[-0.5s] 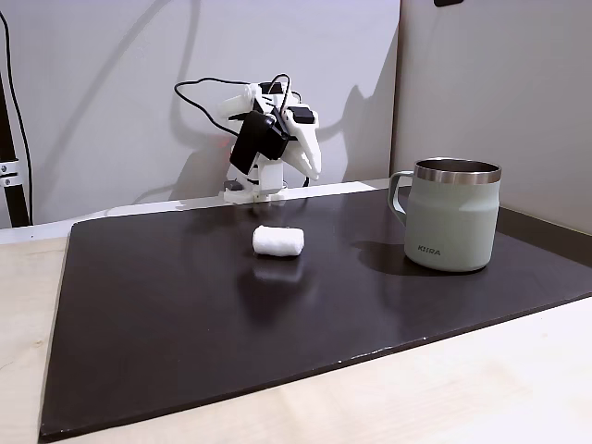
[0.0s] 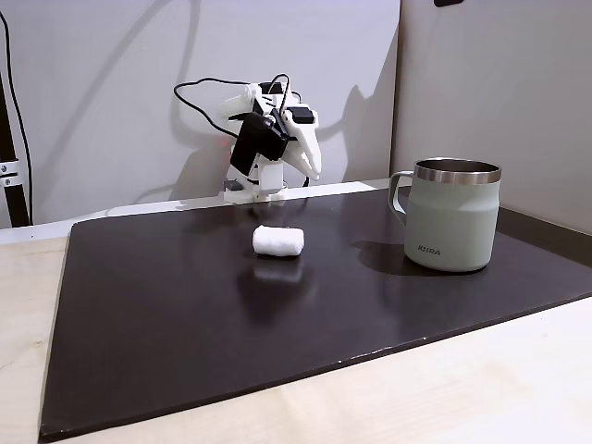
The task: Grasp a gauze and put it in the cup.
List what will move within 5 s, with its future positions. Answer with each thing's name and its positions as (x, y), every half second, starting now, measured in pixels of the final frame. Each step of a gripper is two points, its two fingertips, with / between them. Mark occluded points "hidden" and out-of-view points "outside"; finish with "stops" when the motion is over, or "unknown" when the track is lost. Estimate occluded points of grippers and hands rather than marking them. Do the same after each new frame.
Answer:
white gauze roll: (278, 241) (278, 241) (278, 241) (278, 241) (278, 241) (278, 241) (278, 241) (277, 224) (298, 174) (337, 139) (392, 131)
white robot gripper: (318, 176)/(314, 179) (306, 179)/(301, 182) (294, 181)/(289, 185) (282, 184)/(277, 188) (278, 206)/(275, 205) (274, 228)/(273, 223) (269, 251)/(271, 241) (268, 234)/(269, 227) (290, 184)/(288, 179) (331, 148)/(324, 146) (389, 141)/(379, 140)

